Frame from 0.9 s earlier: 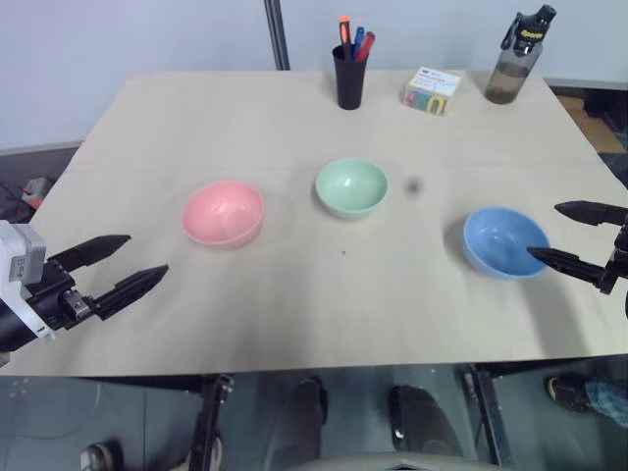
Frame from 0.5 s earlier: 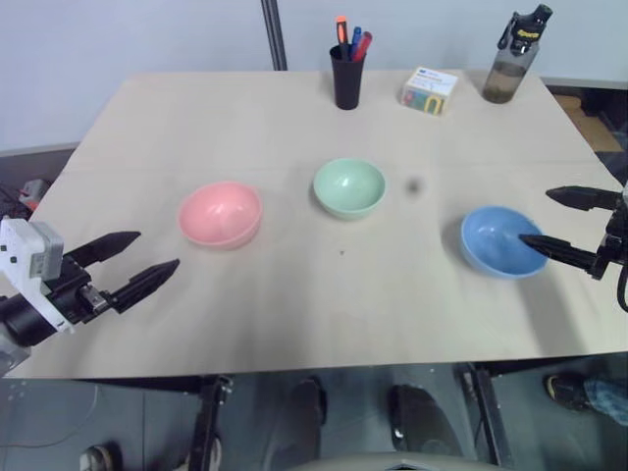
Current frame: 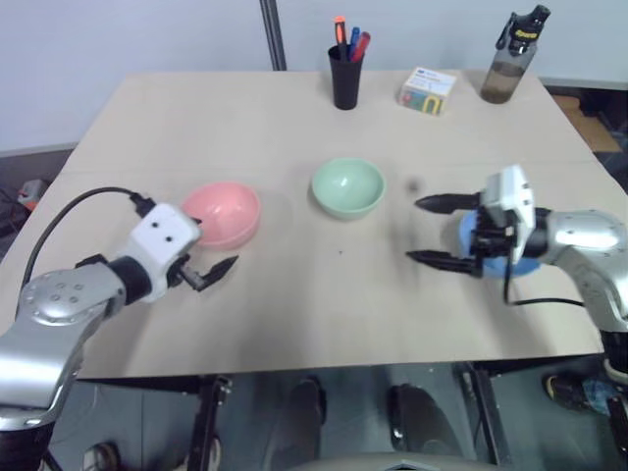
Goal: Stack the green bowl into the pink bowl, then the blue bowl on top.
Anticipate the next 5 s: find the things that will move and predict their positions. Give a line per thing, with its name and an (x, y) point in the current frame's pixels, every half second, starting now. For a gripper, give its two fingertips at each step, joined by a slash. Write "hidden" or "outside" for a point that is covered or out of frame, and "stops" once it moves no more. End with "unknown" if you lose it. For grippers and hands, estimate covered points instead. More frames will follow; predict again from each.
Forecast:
pink bowl: (221, 215) (210, 213) (279, 229) (338, 246) (338, 246) (338, 246) (338, 246) (338, 246) (340, 242) (339, 244) (339, 247)
green bowl: (348, 187) (348, 187) (348, 187) (347, 187) (342, 187) (340, 184) (352, 161) (350, 204) (341, 232) (340, 236) (339, 241)
blue bowl: (502, 241) (502, 241) (502, 241) (501, 241) (496, 237) (494, 235) (494, 235) (494, 235) (497, 233) (503, 229) (508, 225)
left gripper: (201, 221)/(238, 256) (220, 225)/(243, 239) (293, 254)/(303, 265) (336, 265)/(340, 285) (262, 250)/(282, 283) (207, 246)/(238, 288) (207, 239)/(241, 282) (218, 231)/(249, 274) (240, 229)/(264, 277) (267, 226)/(286, 276) (294, 222)/(308, 276)
right gripper: (414, 203)/(405, 253) (388, 214)/(383, 265) (406, 219)/(396, 267) (427, 222)/(413, 267) (386, 197)/(383, 241) (359, 189)/(364, 220) (357, 190)/(359, 201) (359, 227)/(364, 243) (385, 224)/(383, 253) (427, 220)/(411, 245) (469, 216)/(439, 238)

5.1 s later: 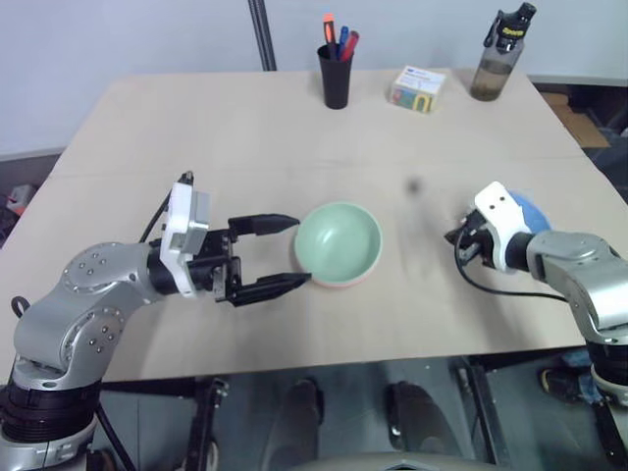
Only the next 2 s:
blue bowl: (509, 225) (515, 227) (515, 226) (517, 211) (385, 185)
left gripper: (299, 222)/(312, 276) (299, 226)/(313, 280) (301, 226)/(314, 280) (301, 226)/(314, 280) (254, 245)/(275, 290)
right gripper: (478, 215)/(444, 236) (481, 203)/(447, 222) (490, 213)/(468, 228) (491, 215)/(477, 226) (373, 212)/(359, 228)

